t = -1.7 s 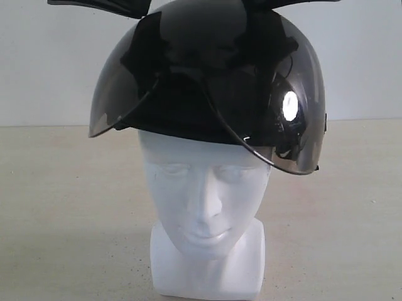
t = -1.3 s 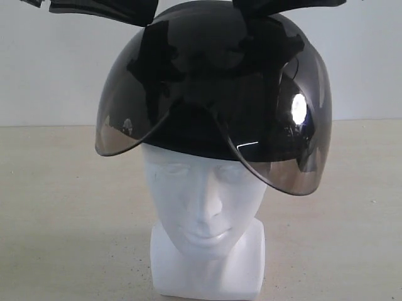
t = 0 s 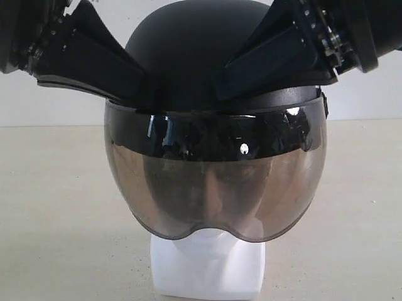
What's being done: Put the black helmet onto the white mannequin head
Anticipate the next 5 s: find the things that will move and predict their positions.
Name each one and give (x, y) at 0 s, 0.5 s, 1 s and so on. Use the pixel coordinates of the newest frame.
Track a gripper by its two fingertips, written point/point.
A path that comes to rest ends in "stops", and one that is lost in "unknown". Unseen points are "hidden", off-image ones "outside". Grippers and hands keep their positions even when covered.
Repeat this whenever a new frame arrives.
left gripper: (146, 104)/(152, 88) (133, 104)/(139, 89) (59, 55)/(66, 39) (34, 55)/(41, 39) (51, 86)/(57, 74) (57, 53)/(63, 40) (77, 36)/(83, 20) (106, 87)/(113, 69) (109, 110)/(115, 92) (107, 128)/(114, 113) (104, 129)/(111, 113)
right gripper: (219, 98)/(215, 80) (236, 85)/(232, 69) (291, 66)/(288, 50) (342, 80)/(338, 64) (337, 92)/(333, 79) (321, 77)/(318, 63) (290, 68)/(286, 52) (251, 87)/(245, 69) (250, 101)/(245, 82) (252, 117)/(247, 97) (261, 124)/(256, 104)

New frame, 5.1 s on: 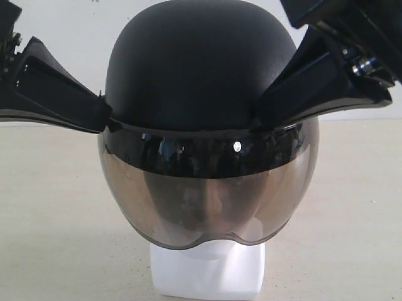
left gripper: (103, 129)/(110, 112) (95, 115)/(102, 97) outside outside outside outside outside outside outside outside outside

